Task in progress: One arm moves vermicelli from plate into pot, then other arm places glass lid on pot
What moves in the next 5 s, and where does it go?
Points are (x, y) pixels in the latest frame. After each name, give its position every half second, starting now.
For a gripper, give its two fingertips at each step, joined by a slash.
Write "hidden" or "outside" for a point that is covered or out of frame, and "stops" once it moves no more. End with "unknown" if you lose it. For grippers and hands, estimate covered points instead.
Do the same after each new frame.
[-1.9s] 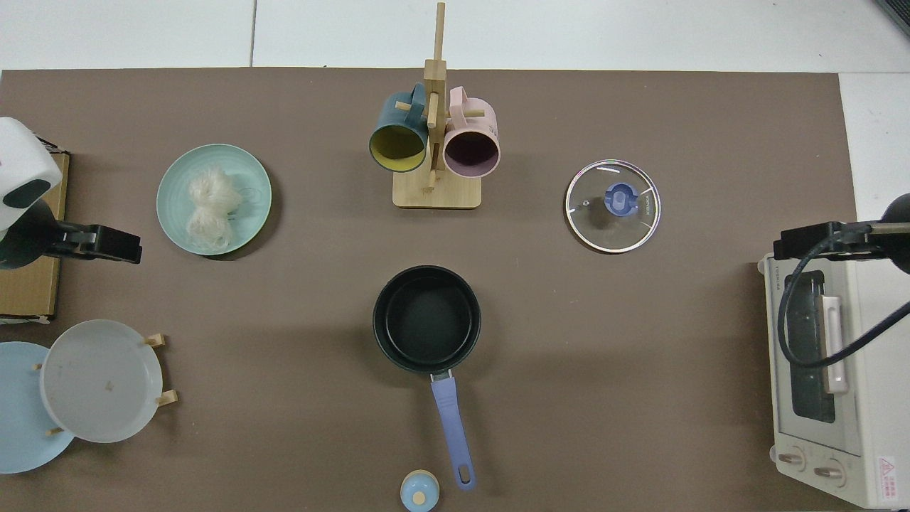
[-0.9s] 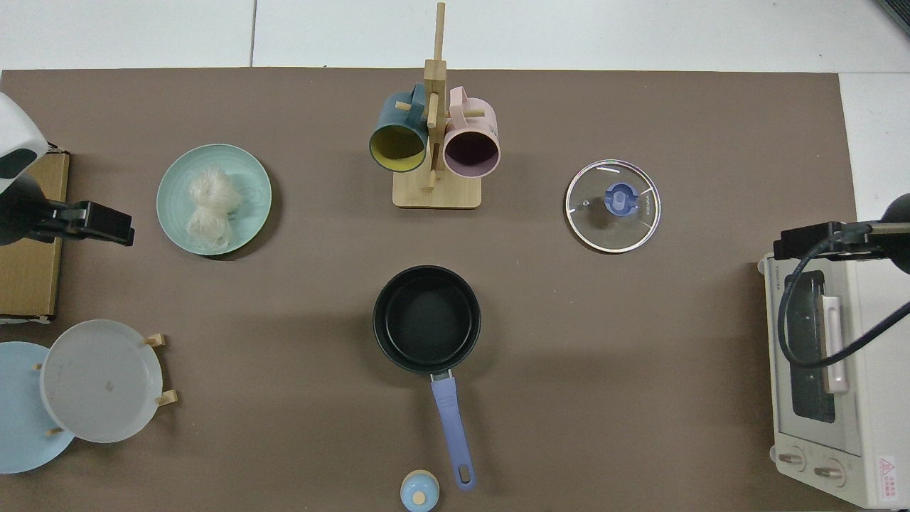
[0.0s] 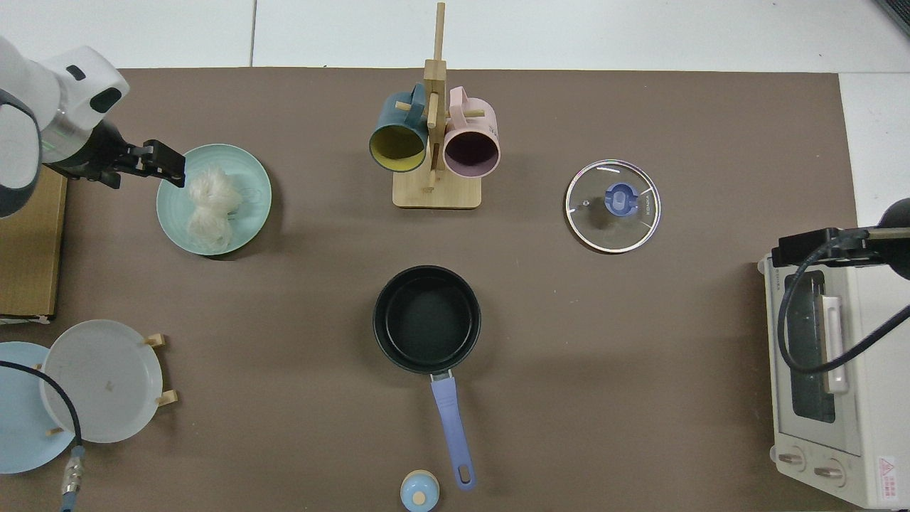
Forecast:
white vermicelli bundle: (212, 208) (212, 208) (212, 208) (211, 207) (196, 207) (147, 213) (133, 226) (208, 237) (310, 267) (398, 306) (411, 320)
robot's left gripper: (183, 180)/(122, 182) (228, 193)/(176, 196) (238, 217)/(189, 220) (226, 211)/(202, 212) (216, 204)/(194, 206) (166, 217)/(139, 219) (139, 235)/(109, 237) (218, 238)/(189, 241) (349, 270)/(320, 273) (407, 299)/(381, 301) (420, 314)/(394, 316)
robot's right gripper: (857, 261)/(781, 260) (814, 225)/(742, 227) (736, 183)/(672, 184) (682, 178)/(627, 178) (656, 186)/(606, 185) (645, 192)/(597, 191) (633, 195)/(584, 194) (637, 202)/(589, 200) (637, 203)/(589, 201) (627, 203)/(596, 202) (619, 201)/(596, 201)

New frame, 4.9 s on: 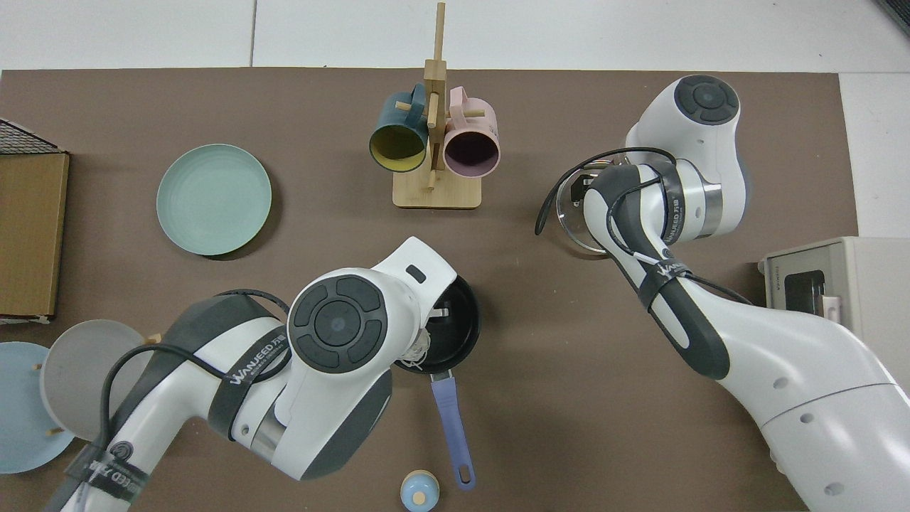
white vermicelli bundle: (409, 319) (416, 320) (425, 317) (428, 319) (428, 319) (428, 319) (428, 319) (428, 319) hidden hidden hidden
glass lid with blue knob: (603, 206) (622, 201) (654, 205) (652, 218) (650, 219) (629, 227) (578, 244) (505, 283) (451, 316) hidden hidden
robot's left gripper: (420, 312)/(394, 314) (439, 329)/(416, 331) (444, 326)/(421, 327) (444, 325)/(418, 325) (455, 318)/(401, 320) (394, 280)/(331, 283) (249, 288)/(178, 286) (167, 288)/(95, 288) (133, 265)/(59, 269) (129, 250)/(54, 253) (127, 260)/(52, 263)
robot's right gripper: (619, 204)/(596, 203) (636, 188)/(611, 189) (673, 203)/(645, 204) (670, 215)/(642, 216) (669, 215)/(641, 216) (666, 220)/(638, 221) (605, 237)/(577, 237) (521, 284)/(494, 281) (465, 321)/(438, 315) (438, 309)/(412, 301) (441, 311)/(416, 303)

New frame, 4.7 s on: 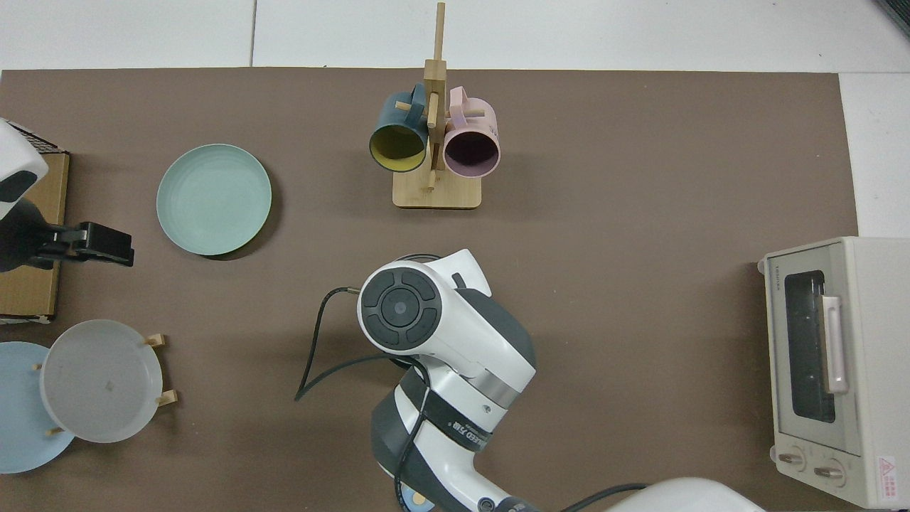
robot's right gripper: (438, 309)/(412, 301) (445, 312)/(420, 304) (441, 319)/(416, 310) (441, 321)/(417, 313) (440, 321)/(416, 312) (441, 321)/(417, 311) (444, 322)/(413, 310) (454, 327)/(402, 307) (456, 324)/(404, 303) (463, 315)/(404, 293) (567, 274)/(498, 257)

